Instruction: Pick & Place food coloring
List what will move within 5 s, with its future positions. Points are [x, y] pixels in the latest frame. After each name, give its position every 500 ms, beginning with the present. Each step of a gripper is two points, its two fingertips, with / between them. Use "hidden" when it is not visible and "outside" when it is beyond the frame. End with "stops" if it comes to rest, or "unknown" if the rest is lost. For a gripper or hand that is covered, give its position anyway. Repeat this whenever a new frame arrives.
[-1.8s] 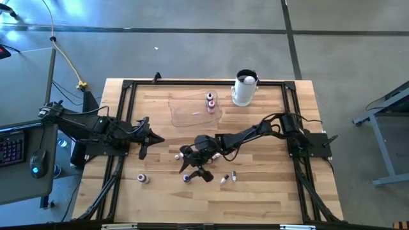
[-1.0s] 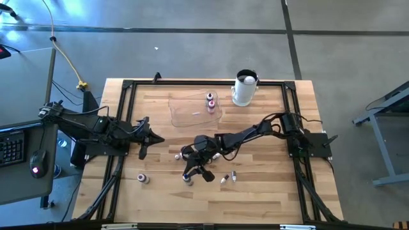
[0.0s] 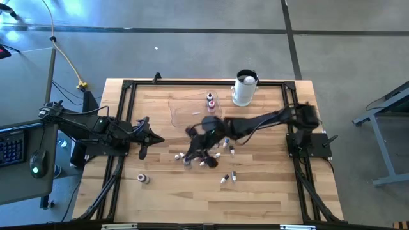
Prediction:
large blue food coloring bottle: [187, 164] [201, 114] [213, 111] stops
robot's left gripper: [164, 141]/[164, 141] [164, 141]/[164, 141] [164, 140]/[164, 140] [164, 140]/[164, 140] [164, 140]/[164, 140] [164, 140]/[164, 140] [164, 140]/[164, 140] [166, 142]/[166, 143] [162, 157]/[159, 161] [153, 180]/[149, 185] [147, 176]/[143, 180]
robot's right gripper: [186, 159]/[185, 157] [201, 111]/[201, 110] [214, 108]/[214, 106] [214, 110]/[214, 109] [213, 109]/[213, 108] [212, 110]/[213, 107] [211, 110]/[212, 105] [205, 128]/[205, 122] stops

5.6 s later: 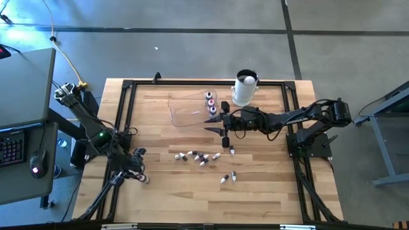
large red food coloring bottle: [144, 179] [144, 179] [144, 179] [145, 180] [148, 178] [161, 161] [175, 145] [187, 121] [196, 103] [201, 102] [202, 102]
robot's left gripper: [143, 175]/[139, 180] [144, 175]/[141, 179] [144, 176]/[142, 179] [144, 176]/[142, 179] [145, 179]/[144, 180] [153, 173]/[152, 174] [167, 154]/[167, 155] [183, 115]/[183, 116] [193, 97]/[194, 98] [200, 98]/[200, 98] [198, 96]/[200, 99]
robot's right gripper: [205, 128]/[205, 123] [205, 128]/[205, 123] [205, 128]/[205, 123] [205, 128]/[205, 123] [205, 128]/[205, 123] [205, 128]/[205, 123] [205, 124]/[205, 119] [226, 97]/[228, 92] stops

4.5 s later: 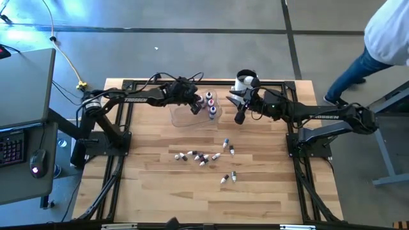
small white-capped dropper bottle: [177, 157] [177, 157] [177, 157] [177, 157] [177, 157] [177, 157] [177, 157] hidden hidden hidden [190, 143]
robot's left gripper: [200, 98]/[200, 98] [198, 96]/[200, 99] [200, 92]/[202, 95] [189, 101]/[189, 105] [172, 149]/[172, 153] [176, 154]/[176, 158] [177, 156]/[178, 160] [179, 156]/[179, 160] [180, 154]/[180, 158] [182, 155]/[182, 156] [192, 134]/[192, 136]
robot's right gripper: [227, 97]/[229, 92] [226, 99]/[228, 94] [226, 101]/[227, 96] [219, 122]/[219, 116] [207, 135]/[206, 130] [206, 131]/[205, 126] stops

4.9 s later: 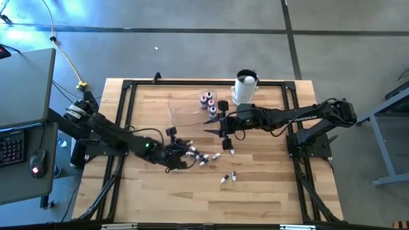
small white-capped dropper bottle: [190, 143] hidden hidden hidden [194, 111] stops
robot's left gripper: [191, 141]/[192, 142] [188, 114]/[189, 116] [187, 109]/[189, 111] [193, 107]/[195, 110] [189, 101]/[191, 104] [162, 105]/[164, 109] [162, 125]/[164, 129] [167, 126]/[169, 130] stops
robot's right gripper: [205, 130]/[204, 124] [206, 124]/[206, 119] [209, 115]/[210, 110] [209, 115]/[210, 110] [210, 120]/[210, 115] [219, 148]/[217, 143] [220, 161]/[217, 157] [218, 159]/[216, 155] [216, 160]/[214, 156] [219, 146]/[218, 141] [226, 146]/[223, 142]

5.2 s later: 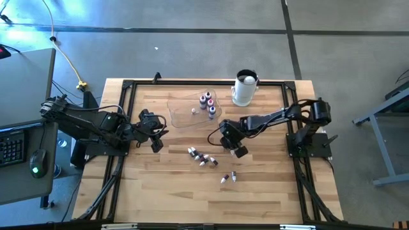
small blue dropper bottle: hidden hidden [197, 125] [192, 111] [189, 112] hidden hidden hidden hidden [201, 120] [201, 120]
robot's right gripper: [226, 146]/[224, 143] [224, 146]/[223, 143] [199, 137]/[199, 134] [188, 110]/[189, 108] [187, 113]/[188, 110] [191, 116]/[192, 114] [192, 114]/[193, 111] [193, 117]/[194, 112] [208, 156]/[206, 151] [213, 160]/[213, 155] [213, 165]/[214, 160]

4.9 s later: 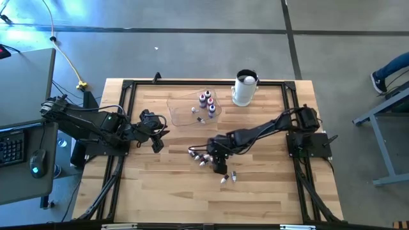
small red dropper bottle: [214, 161] [213, 162] hidden hidden hidden hidden [201, 114] [201, 114] [201, 114] [201, 114] hidden
small purple dropper bottle: [204, 162] [203, 162] [203, 163] [203, 163] [203, 163] [203, 163] [203, 163] [203, 163] [203, 165] [198, 164] [190, 110]
robot's right gripper: [213, 163]/[213, 158] [213, 161]/[213, 159] [199, 137]/[199, 134] [194, 112]/[194, 109] [202, 115]/[202, 111] [198, 118]/[198, 112] [208, 160]/[205, 155] [207, 165]/[204, 161] [206, 166]/[203, 162] [200, 164]/[199, 162] [193, 113]/[193, 110]

